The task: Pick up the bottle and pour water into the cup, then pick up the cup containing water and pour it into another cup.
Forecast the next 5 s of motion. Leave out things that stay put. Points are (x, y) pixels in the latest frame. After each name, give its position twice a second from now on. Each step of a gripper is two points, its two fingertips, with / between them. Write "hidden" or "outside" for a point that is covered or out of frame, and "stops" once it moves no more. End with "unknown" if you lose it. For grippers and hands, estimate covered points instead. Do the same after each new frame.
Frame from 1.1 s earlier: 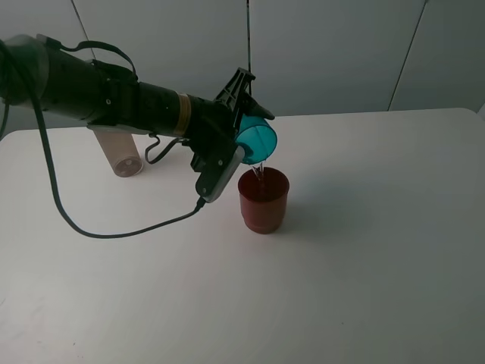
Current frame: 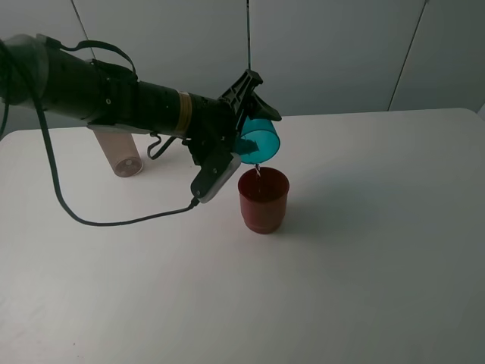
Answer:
teal translucent cup: (258, 139) (258, 139) (260, 130) (232, 78) (221, 104) (214, 126) (214, 132) (215, 138) (215, 143) stops
black robot gripper: (280, 118)/(255, 147) (280, 118)/(254, 147) (276, 108)/(252, 138) (255, 100)/(231, 75) (245, 115)/(219, 97) (239, 127)/(213, 115) (239, 133)/(214, 120) (239, 139)/(215, 126) (238, 143)/(216, 130) (238, 145)/(216, 131) (241, 148)/(217, 131)

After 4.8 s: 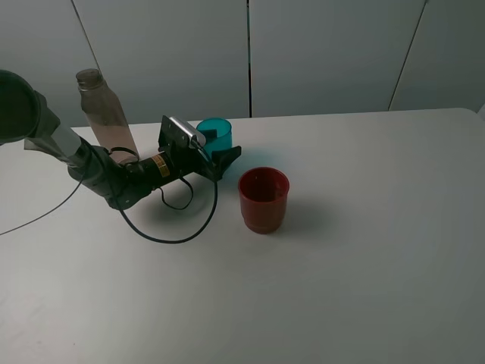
black robot gripper: (241, 149)/(217, 133) (242, 141)/(216, 125) (238, 76)/(208, 58) (236, 39)/(204, 20) outside outside outside outside outside outside outside

